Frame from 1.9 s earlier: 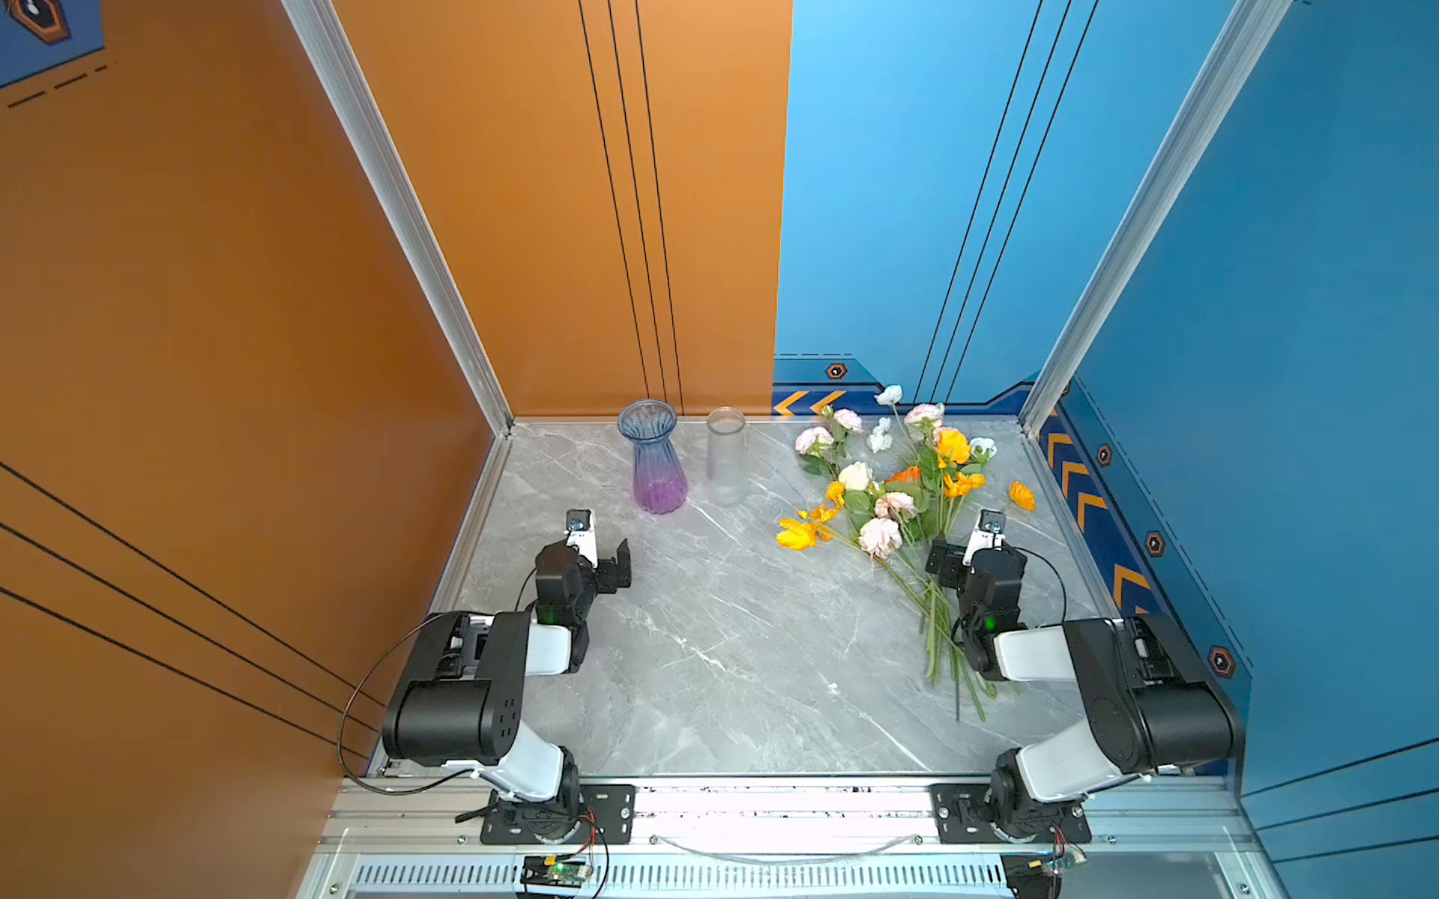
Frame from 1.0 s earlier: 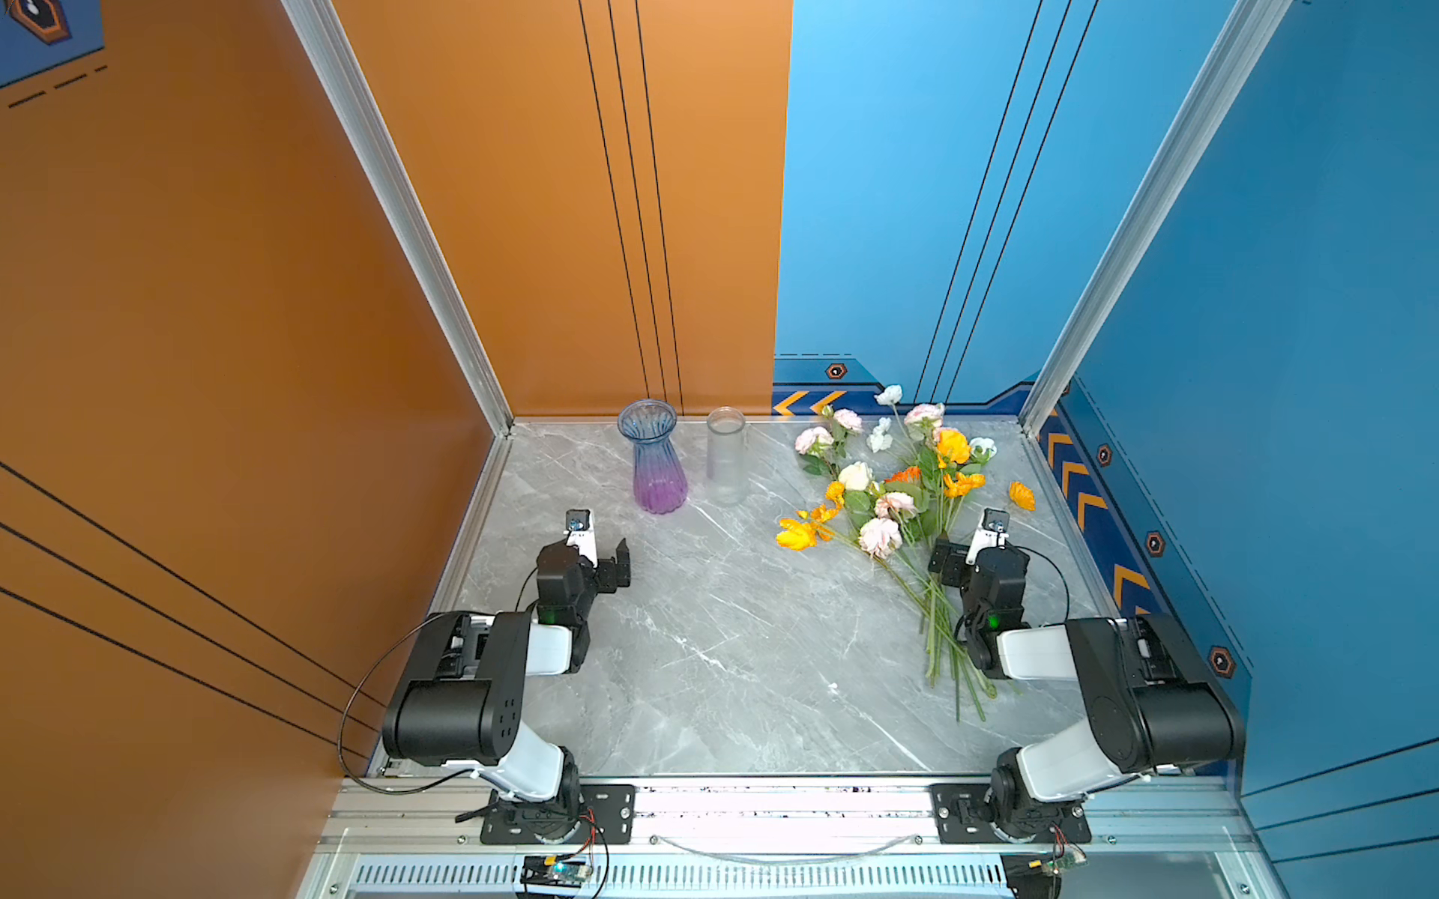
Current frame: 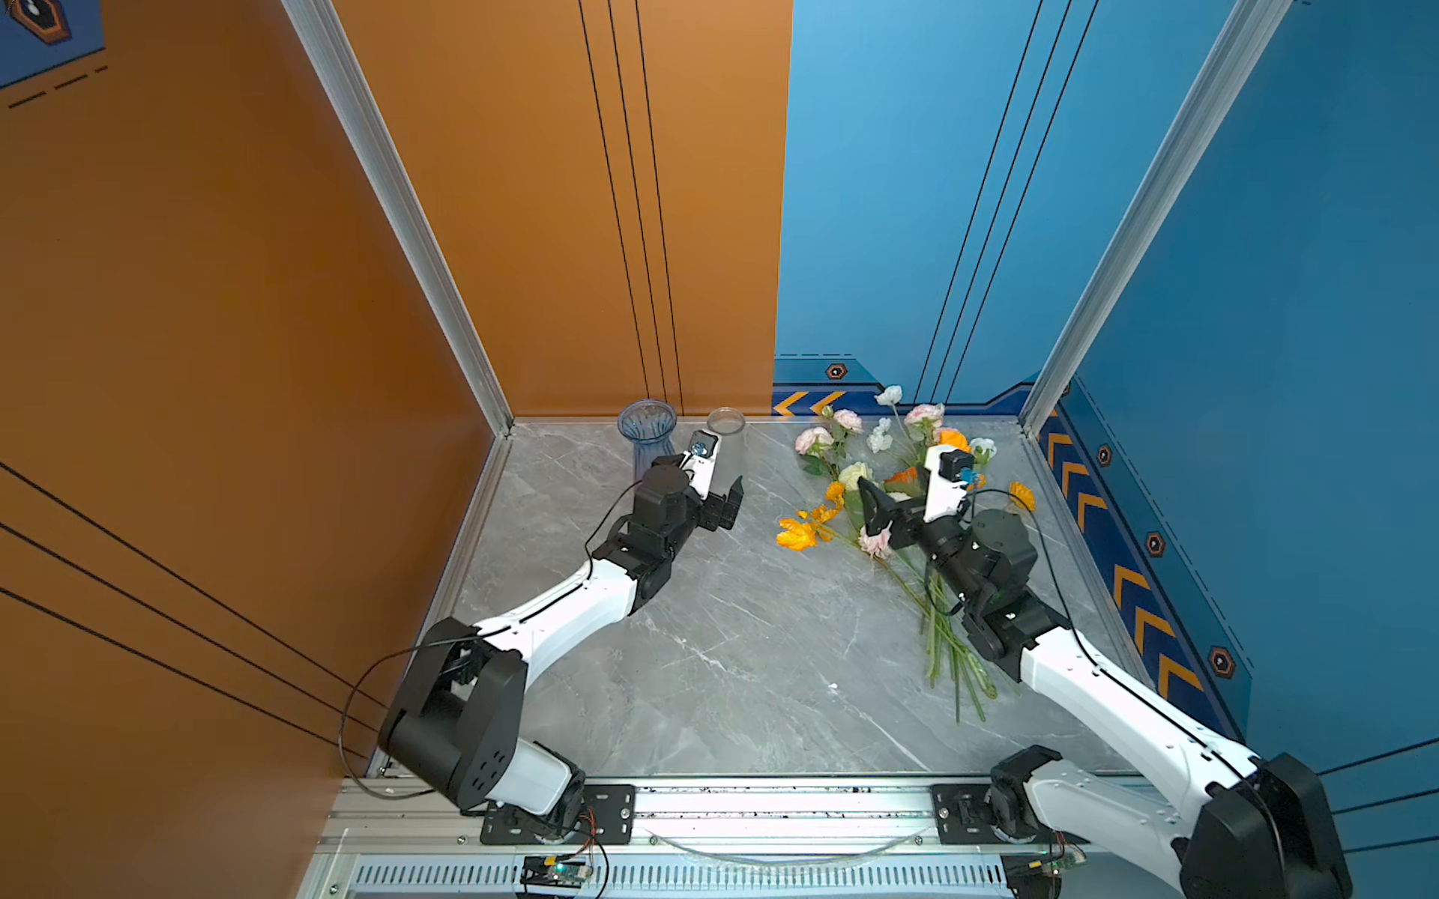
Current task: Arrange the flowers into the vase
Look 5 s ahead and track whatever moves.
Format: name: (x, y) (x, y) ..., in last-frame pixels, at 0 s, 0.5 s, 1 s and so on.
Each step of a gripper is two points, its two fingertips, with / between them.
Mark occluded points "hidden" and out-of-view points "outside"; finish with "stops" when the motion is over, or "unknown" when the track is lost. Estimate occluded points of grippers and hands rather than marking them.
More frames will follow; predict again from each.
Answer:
clear glass vase: (726, 454) (726, 454) (726, 454) (726, 453) (726, 452) (727, 480) (728, 551) (726, 570) (724, 590) (722, 609) (722, 609)
robot's left gripper: (686, 456)/(739, 478) (702, 435)/(753, 452) (700, 435)/(751, 445) (706, 426)/(755, 434) (719, 419)/(753, 426) (734, 441)/(768, 454) (735, 515)/(771, 538) (714, 563)/(750, 587) (711, 571)/(748, 596) (699, 563)/(751, 603) (784, 461)/(823, 521)
robot's right gripper: (860, 480)/(915, 467) (794, 554)/(839, 522) (793, 553)/(838, 519) (791, 556)/(835, 523) (790, 556)/(835, 523) (805, 563)/(851, 530) (858, 599)/(908, 575) (858, 619)/(907, 598) (857, 624)/(906, 603) (876, 598)/(928, 592) (938, 593)/(973, 599)

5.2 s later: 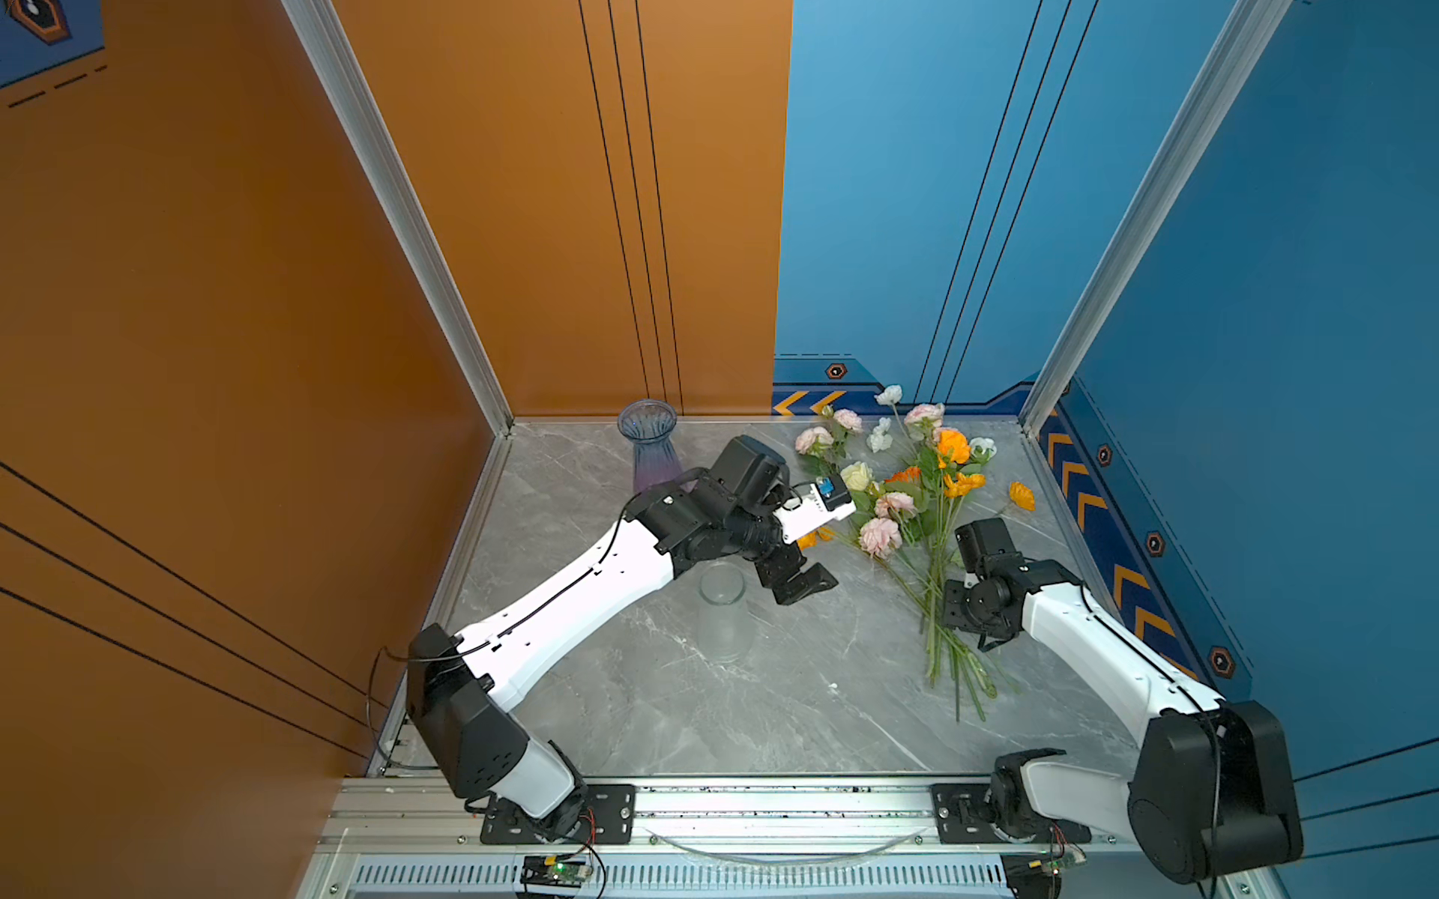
pink peony stem: (902, 557) (902, 557) (902, 543) (902, 529) (886, 483) (860, 414) (747, 388) (674, 419) (678, 454) (692, 474) (701, 496)
robot's left gripper: (809, 525)/(834, 584) (803, 550)/(829, 609) (802, 542)/(829, 601) (799, 539)/(827, 598) (792, 532)/(821, 593) (743, 518)/(777, 583) (669, 579)/(708, 644) (667, 574)/(707, 637) (670, 572)/(709, 635) stops
robot's right gripper: (947, 613)/(980, 620) (954, 625)/(979, 630) (951, 623)/(964, 624) (930, 605)/(935, 604) (938, 571)/(941, 571) (898, 521)/(901, 520) (738, 507)/(741, 504) (703, 517)/(706, 515) (714, 555)/(717, 553) (718, 562)/(722, 560) (722, 568)/(731, 562)

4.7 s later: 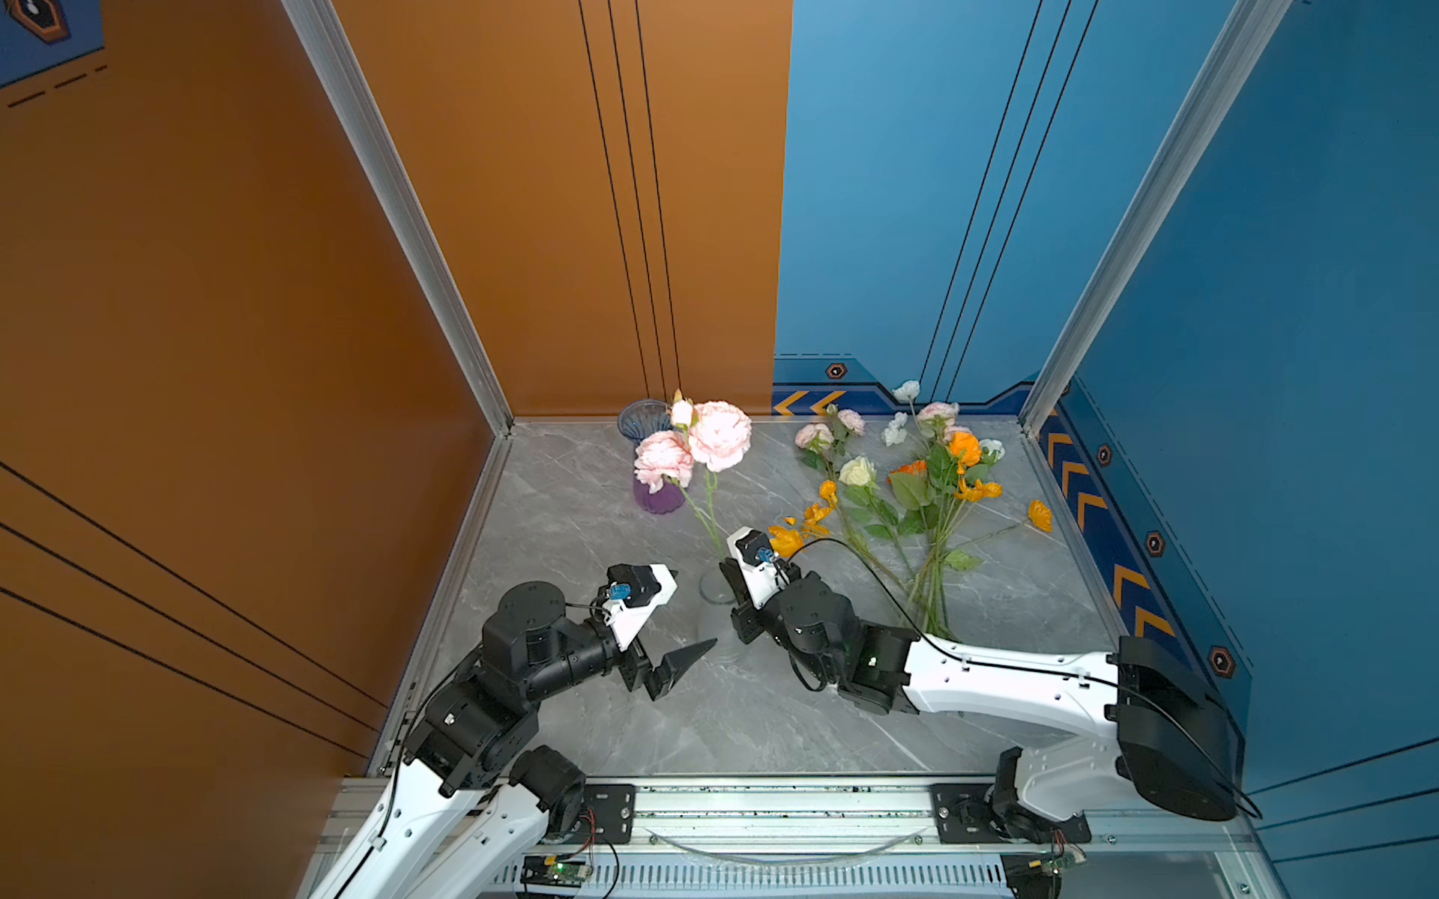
pink peony stem: (699, 483) (702, 507) (704, 524) stops
yellow rose stem: (944, 512) (944, 512) (944, 512) (944, 512) (944, 512) (944, 512) (944, 512) (944, 512) (943, 511) (940, 496) (931, 447)
robot's left gripper: (677, 575)/(714, 639) (682, 578)/(717, 643) (721, 607)/(743, 681) (802, 595)/(811, 675) (825, 601)/(828, 676) (825, 606)/(829, 681) (826, 606)/(829, 681) (826, 606)/(829, 681) (826, 606)/(829, 681) (823, 602)/(827, 679) (809, 591)/(815, 671)
robot's right gripper: (721, 567)/(727, 562) (723, 572)/(742, 558) (870, 547)/(897, 549) (938, 575)/(959, 582) (890, 586)/(907, 587) (936, 549)/(948, 552) (933, 554)/(943, 556) (934, 559)/(942, 560) (936, 554)/(939, 555) (933, 528)/(936, 529) (939, 503)/(943, 504)

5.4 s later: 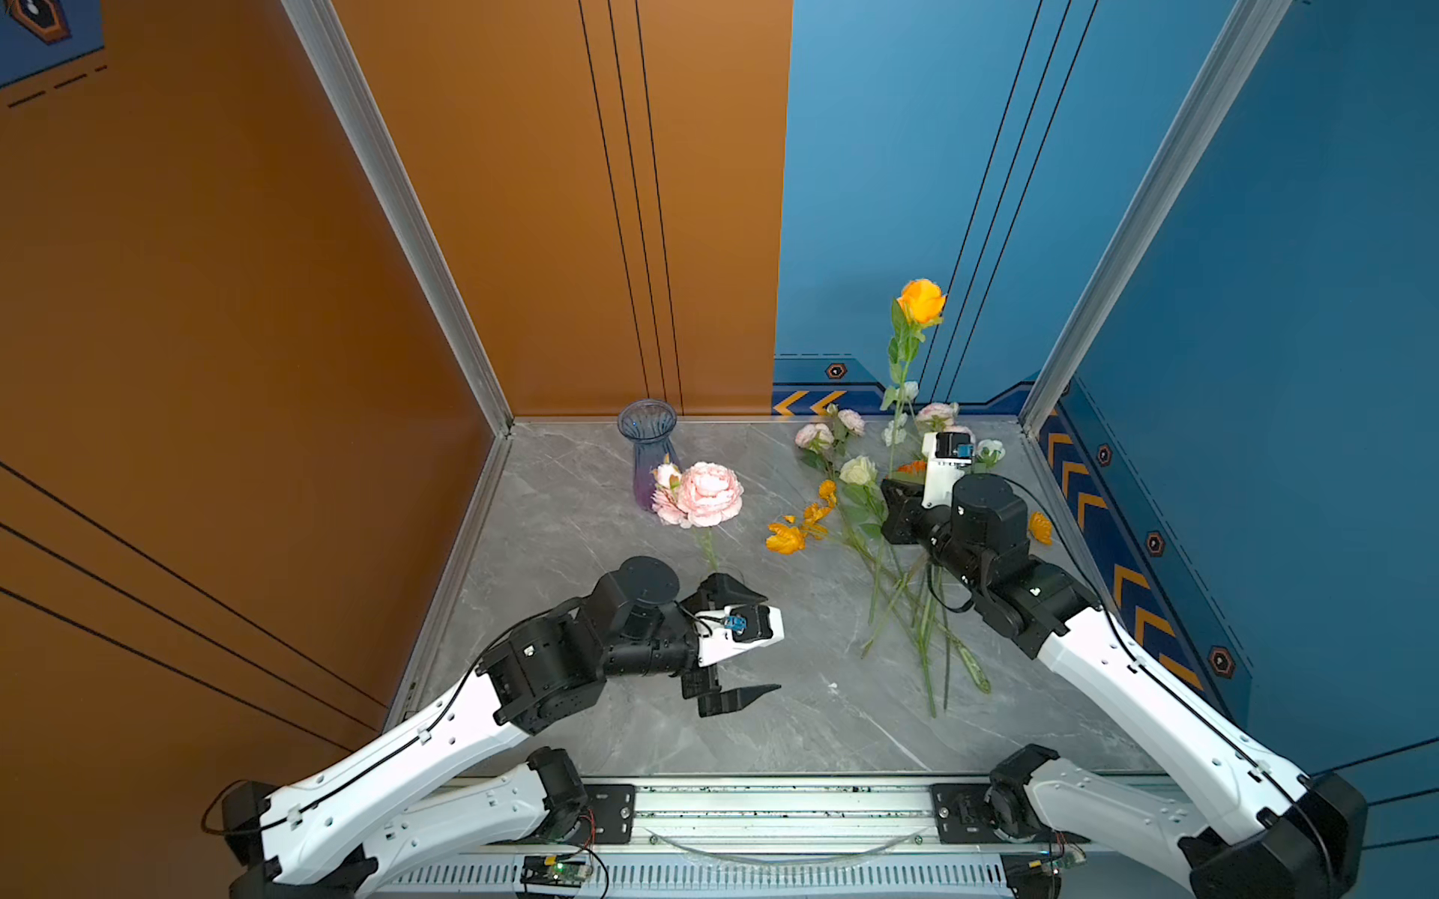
yellow rose stem: (899, 405) (852, 376) (807, 357) (778, 401) (769, 427) (762, 438) (785, 460) (787, 476) stops
robot's left gripper: (764, 601)/(776, 684) (705, 587)/(734, 666) (681, 584)/(715, 656) (686, 585)/(720, 656) (689, 586)/(722, 657) (693, 588)/(724, 660) (693, 589)/(725, 661) (697, 591)/(726, 664) (756, 585)/(770, 665) (796, 617)/(800, 697) (796, 615)/(801, 695)
robot's right gripper: (883, 484)/(886, 484) (787, 461)/(790, 460) (768, 464)/(772, 464) (742, 509)/(745, 509) (740, 529)/(743, 528) (736, 538)/(741, 537) (727, 548)/(744, 545) (734, 553)/(770, 545) (874, 562)/(898, 568) (919, 596)/(935, 608) (887, 582)/(900, 592)

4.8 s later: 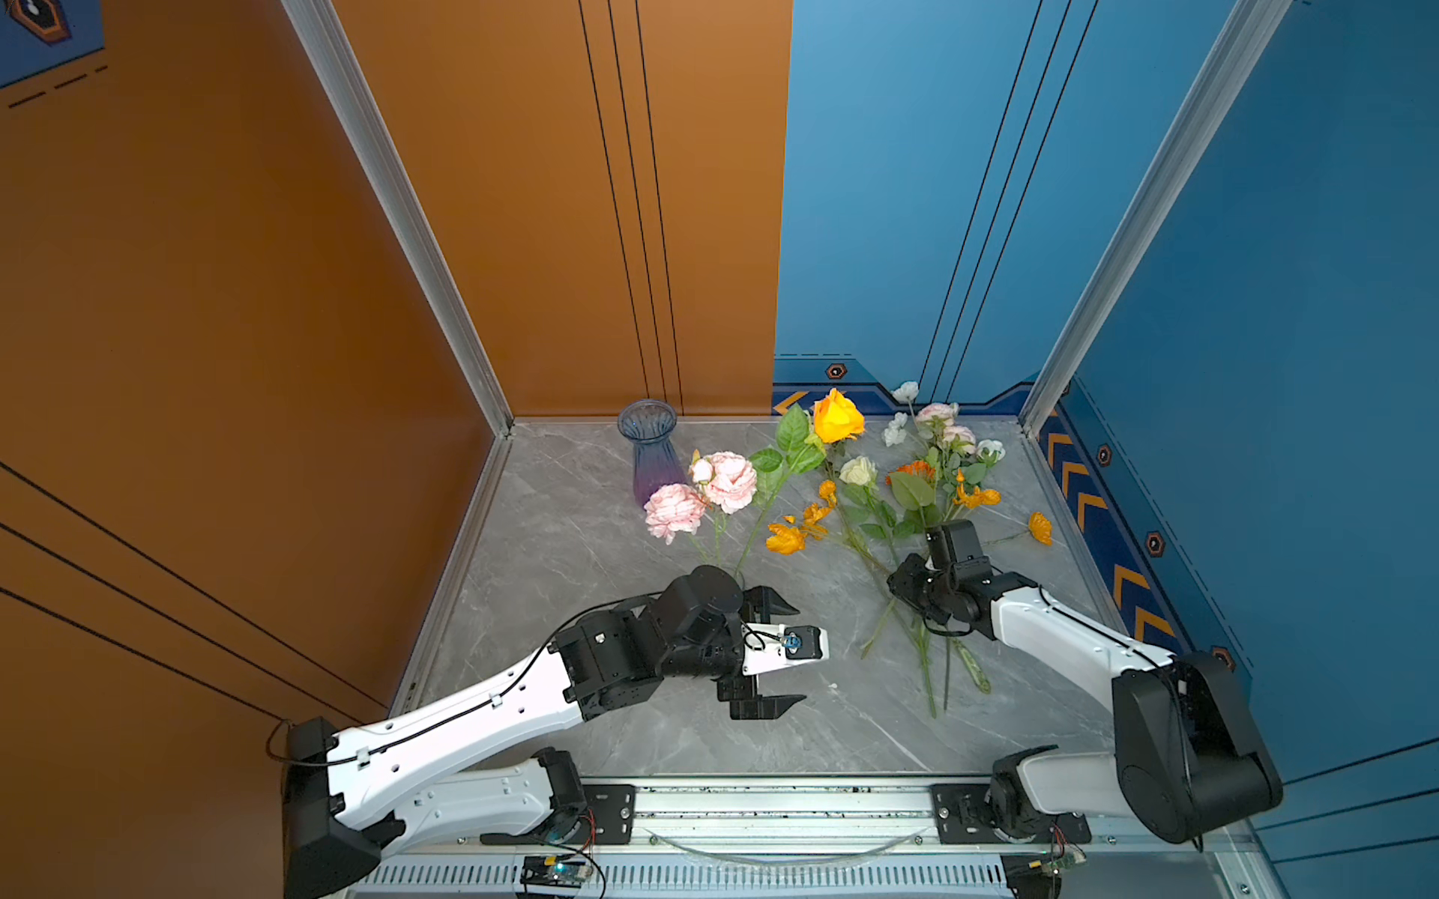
orange poppy stem: (962, 542) (962, 542) (962, 540) (957, 508) (969, 436) (959, 367) (845, 384) (703, 411) (688, 399) (676, 426) (684, 467)
robot's left gripper: (797, 615)/(802, 695) (796, 614)/(801, 694) (795, 614)/(801, 694) (790, 612)/(796, 694) (753, 597)/(770, 678) (662, 587)/(706, 657) (645, 592)/(693, 658) (646, 594)/(693, 661) (652, 595)/(697, 662) stops
robot's right gripper: (889, 579)/(903, 590) (891, 584)/(903, 594) (890, 595)/(897, 601) (895, 578)/(897, 579) (902, 538)/(905, 539) (876, 509)/(880, 509) (775, 530)/(779, 528) (695, 547)/(699, 544) (682, 536)/(686, 533) (684, 540)/(687, 538) (701, 563)/(704, 561)

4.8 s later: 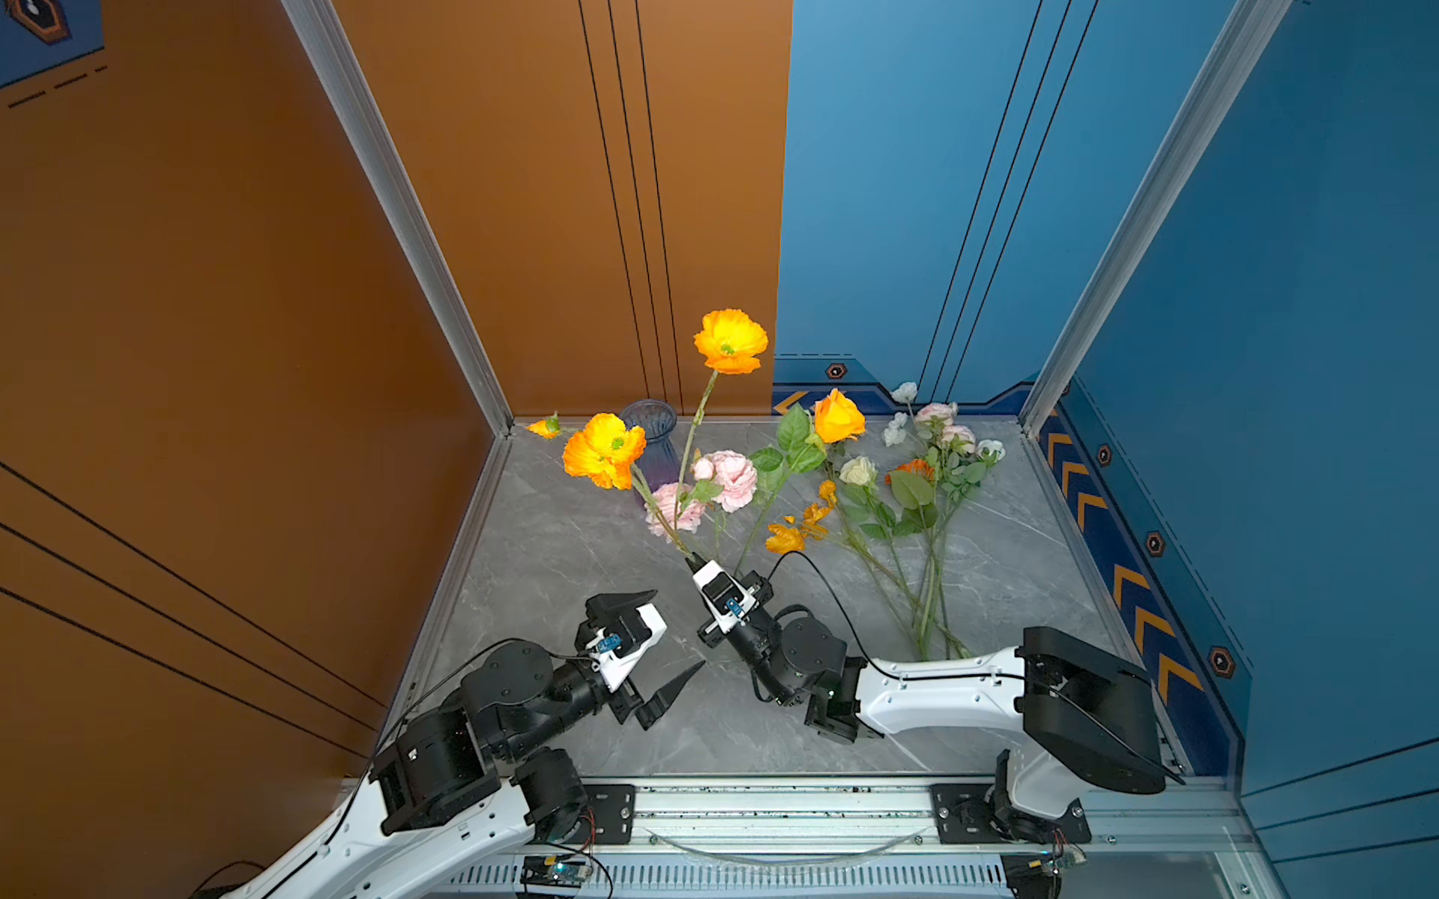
orange poppy stem: (666, 456) (706, 480) (740, 512) (750, 580) (757, 577) (744, 564) (763, 592) (764, 613) (759, 623) (756, 628) (750, 634)
robot's left gripper: (658, 594)/(702, 661) (663, 595)/(706, 662) (664, 594)/(707, 661) (667, 594)/(709, 661) (666, 594)/(709, 661) (658, 605)/(700, 671) (662, 610)/(703, 675) (655, 616)/(695, 684) (660, 618)/(698, 687) (664, 621)/(700, 690) (679, 637)/(710, 707)
robot's right gripper: (690, 558)/(693, 555) (704, 566)/(710, 562) (701, 572)/(713, 563) (696, 597)/(734, 570) (715, 568)/(767, 534) (689, 572)/(739, 530) (710, 614)/(761, 565) (734, 644)/(781, 593) (746, 696)/(786, 634) (795, 695)/(842, 647) (919, 614)/(957, 621)

